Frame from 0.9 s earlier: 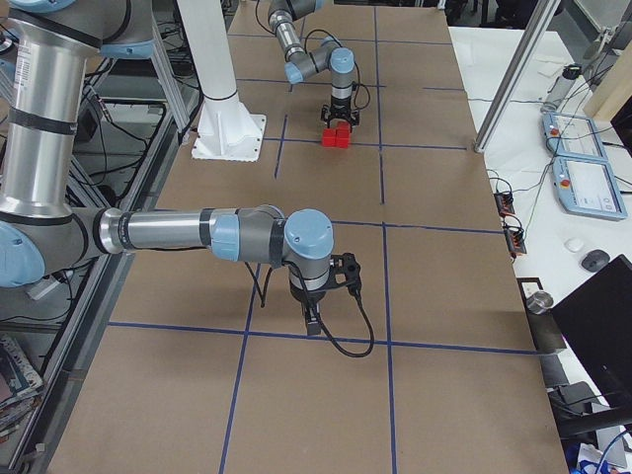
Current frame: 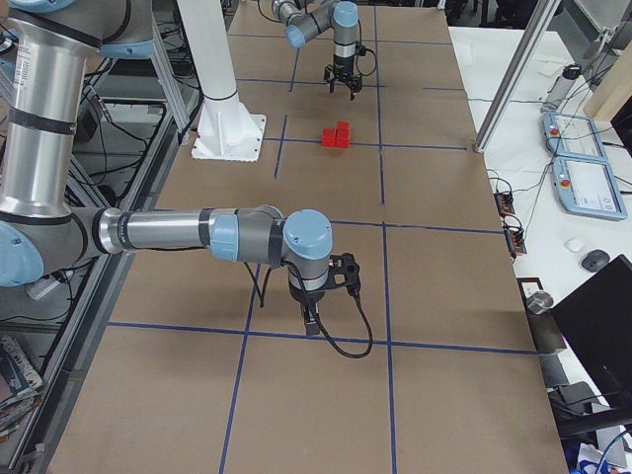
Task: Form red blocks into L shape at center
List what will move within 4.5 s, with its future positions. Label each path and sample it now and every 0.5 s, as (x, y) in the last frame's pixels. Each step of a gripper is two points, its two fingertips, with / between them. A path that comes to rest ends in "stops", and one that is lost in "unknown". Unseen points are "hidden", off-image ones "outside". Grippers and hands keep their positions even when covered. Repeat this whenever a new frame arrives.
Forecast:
robot's left gripper: (332, 95)/(351, 102) (341, 63)/(349, 74) (356, 27)/(354, 38) outside/(346, 5) outside/(333, 2) stops

